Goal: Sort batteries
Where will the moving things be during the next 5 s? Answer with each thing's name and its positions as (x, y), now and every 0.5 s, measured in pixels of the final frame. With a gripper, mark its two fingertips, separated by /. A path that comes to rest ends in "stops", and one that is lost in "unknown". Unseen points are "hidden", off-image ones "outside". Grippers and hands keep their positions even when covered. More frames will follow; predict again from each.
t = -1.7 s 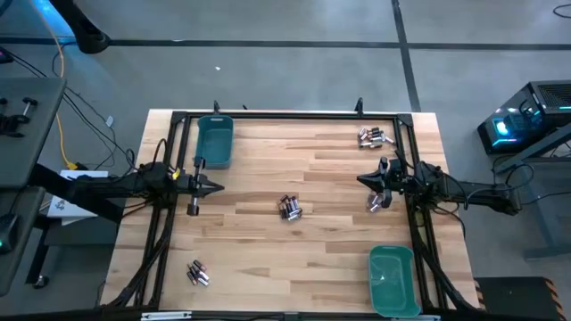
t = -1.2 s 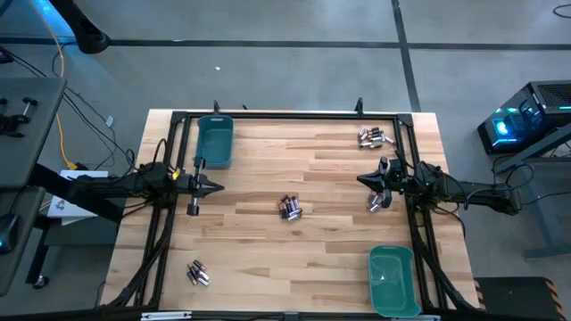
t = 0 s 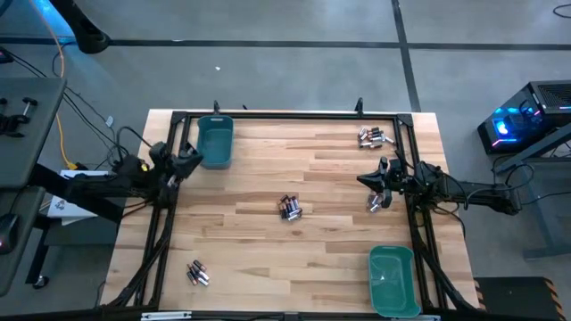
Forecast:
robot's left gripper: (204, 157)/(204, 157) (242, 128)/(242, 129) (277, 147)/(279, 149) (284, 183)/(288, 189) (278, 193)/(285, 203) (278, 194)/(283, 201) (279, 196)/(280, 197) (278, 169)/(279, 170) (220, 132)/(222, 133) (215, 149)/(217, 149) (217, 148)/(219, 148)

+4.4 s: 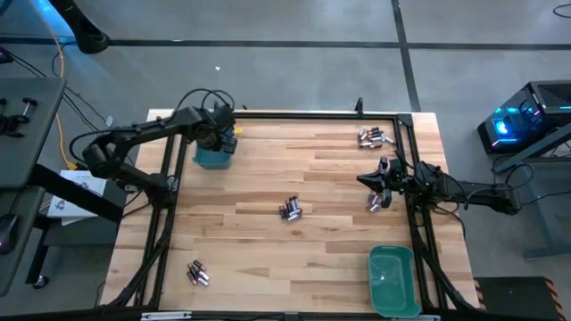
robot's left gripper: (214, 147)/(216, 147) (217, 148)/(218, 149) (219, 149)/(221, 149) (219, 149)/(221, 149) (217, 149)/(224, 150) (212, 133)/(222, 135) (232, 123)/(242, 128) (246, 196)/(254, 199) (260, 205)/(272, 209) (274, 212)/(286, 213) (268, 209)/(279, 210)

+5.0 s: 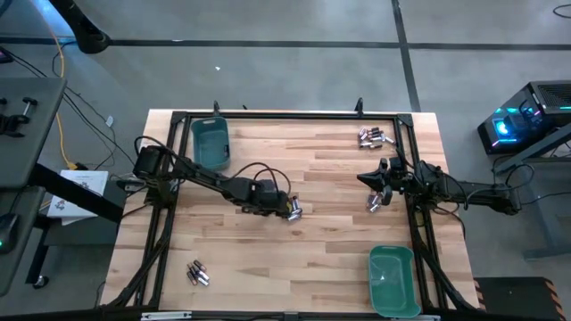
robot's left gripper: (268, 209)/(279, 210) (268, 209)/(277, 209) (268, 209)/(276, 209) (263, 207)/(272, 207) (262, 211)/(268, 212) (263, 196)/(264, 197) (217, 136)/(219, 136) (211, 146)/(213, 146) (212, 148)/(214, 148) (215, 150)/(217, 151) (211, 149)/(222, 151)

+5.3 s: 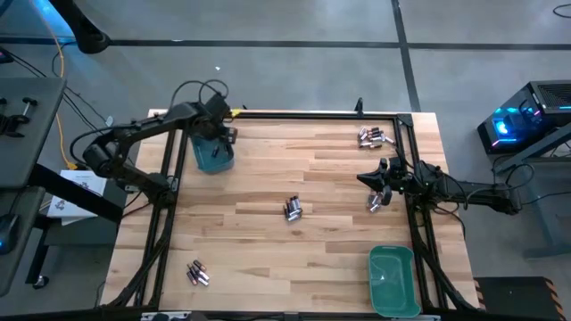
robot's left gripper: (213, 135)/(224, 138) (244, 141)/(252, 149) (280, 196)/(278, 209) (282, 206)/(284, 216) (278, 206)/(287, 210) (271, 205)/(279, 208) (265, 211)/(272, 213) (275, 214)/(275, 221) (270, 214)/(270, 218) (266, 181)/(267, 182) (216, 156)/(217, 156)

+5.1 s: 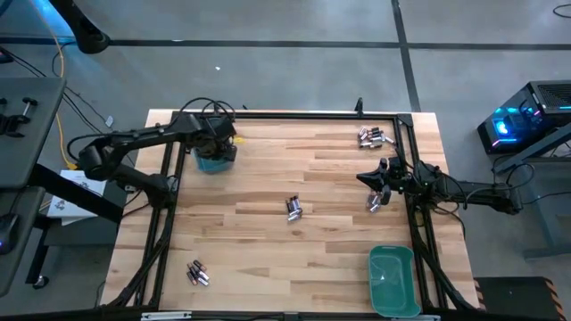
silver battery with dark end: (295, 202) (295, 202) (295, 202) (295, 202) (295, 202) (295, 202) hidden hidden hidden (320, 198) (336, 195)
robot's left gripper: (214, 156)/(215, 156) (215, 154)/(217, 155) (217, 148)/(222, 149) (223, 126)/(231, 128) (262, 159)/(266, 163) (294, 209)/(297, 210) (285, 217)/(288, 217) (283, 201)/(293, 201) (278, 205)/(287, 205) (274, 208)/(277, 208) (279, 181)/(281, 181)

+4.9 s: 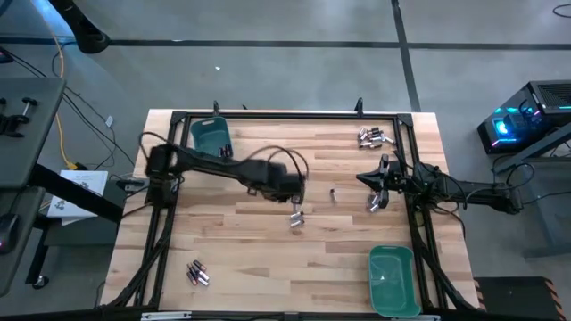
silver battery with dark end: (333, 195) (349, 193) (363, 191) (368, 190) (369, 190) (369, 189) (369, 189) (369, 189) hidden hidden hidden
robot's left gripper: (281, 194)/(283, 194) (233, 139)/(235, 139) (211, 144)/(212, 145) (212, 152)/(214, 153) (210, 152)/(217, 154) (219, 126)/(228, 130) (231, 103)/(241, 106) (240, 104)/(249, 109) (242, 107)/(250, 115) (244, 111)/(252, 119) (245, 112)/(253, 120)
robot's right gripper: (356, 177)/(356, 177) (356, 177)/(356, 177) (356, 177)/(356, 177) (356, 177)/(356, 177) (356, 177)/(356, 177) (356, 177)/(356, 177) (360, 162)/(360, 162) (369, 150)/(369, 150) (371, 183)/(376, 182) (362, 200)/(373, 198) (364, 201)/(372, 198)

